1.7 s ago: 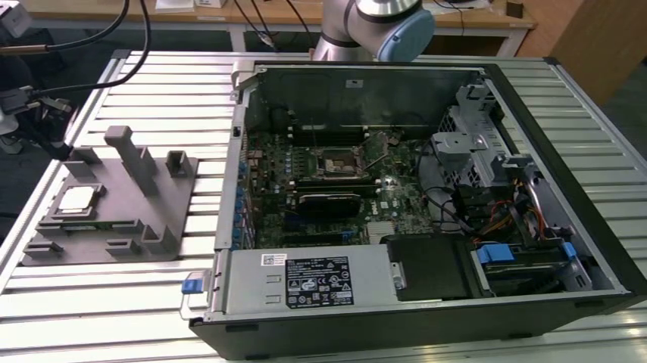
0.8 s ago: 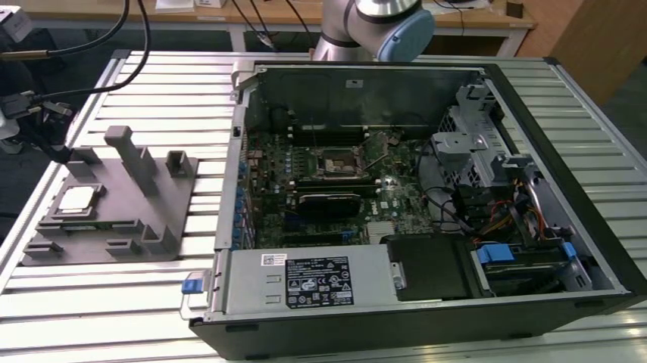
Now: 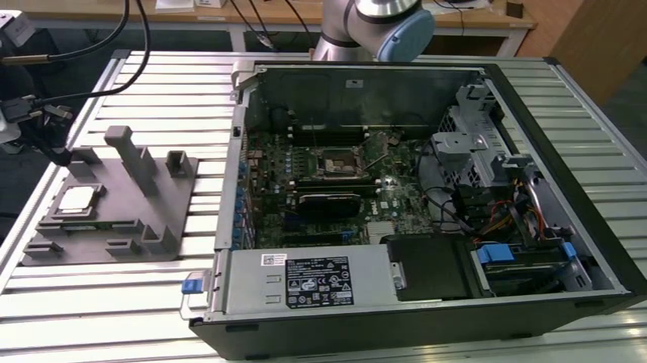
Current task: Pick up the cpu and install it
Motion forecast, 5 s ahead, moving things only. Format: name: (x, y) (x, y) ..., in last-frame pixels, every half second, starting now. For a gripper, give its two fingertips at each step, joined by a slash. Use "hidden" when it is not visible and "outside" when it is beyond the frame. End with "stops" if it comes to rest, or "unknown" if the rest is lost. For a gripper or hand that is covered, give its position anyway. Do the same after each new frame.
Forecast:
gripper: (78, 168)/(77, 168) (78, 170)/(78, 170) (78, 171)/(78, 171) (78, 173)/(78, 173) (79, 174)/(78, 174) (79, 176)/(79, 176) (80, 178)/(80, 178) (80, 180)/(79, 180) stops

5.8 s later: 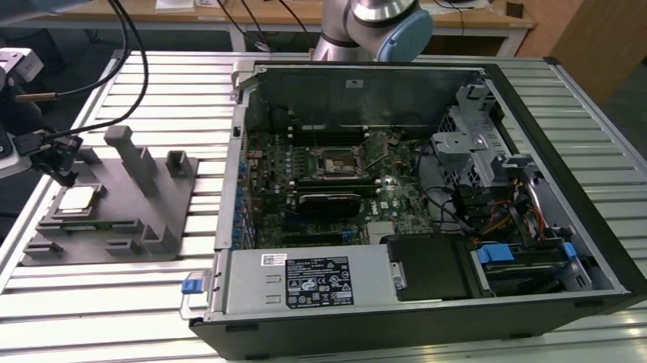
gripper: (82, 187)/(81, 187) (81, 191)/(81, 191) (81, 195)/(81, 195) (83, 199)/(83, 199) (85, 201)/(85, 201) (85, 201)/(85, 201) (89, 201)/(82, 201) (94, 201)/(76, 201) (99, 200)/(70, 200) (103, 199)/(63, 199) (104, 199)/(61, 198)

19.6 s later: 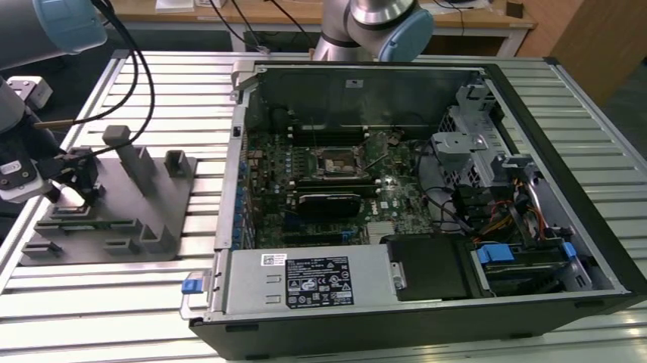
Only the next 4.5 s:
silver square CPU: (72, 196) (67, 191) (63, 187) (59, 184) (54, 179) (50, 175) (44, 170) (41, 166) (37, 162) (32, 157)
gripper: (100, 202)/(72, 203) (97, 198)/(69, 199) (93, 194)/(64, 195) (90, 190)/(61, 191) (87, 186)/(57, 187) (84, 182)/(54, 183) (80, 178)/(50, 179) (77, 174)/(46, 175) (73, 170)/(42, 171) (70, 166)/(38, 167)

